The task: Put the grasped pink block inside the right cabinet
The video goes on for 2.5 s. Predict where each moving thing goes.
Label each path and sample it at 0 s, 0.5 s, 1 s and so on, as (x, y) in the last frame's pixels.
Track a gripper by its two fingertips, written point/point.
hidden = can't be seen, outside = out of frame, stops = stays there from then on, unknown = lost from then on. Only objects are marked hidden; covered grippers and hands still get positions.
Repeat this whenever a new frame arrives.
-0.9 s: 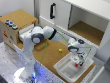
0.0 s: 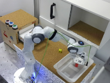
gripper: (81, 62)/(74, 60) (80, 63)/(73, 62) (81, 63)/(74, 62) (79, 65)/(76, 64) (79, 62)/(77, 62) (79, 52)/(76, 51)

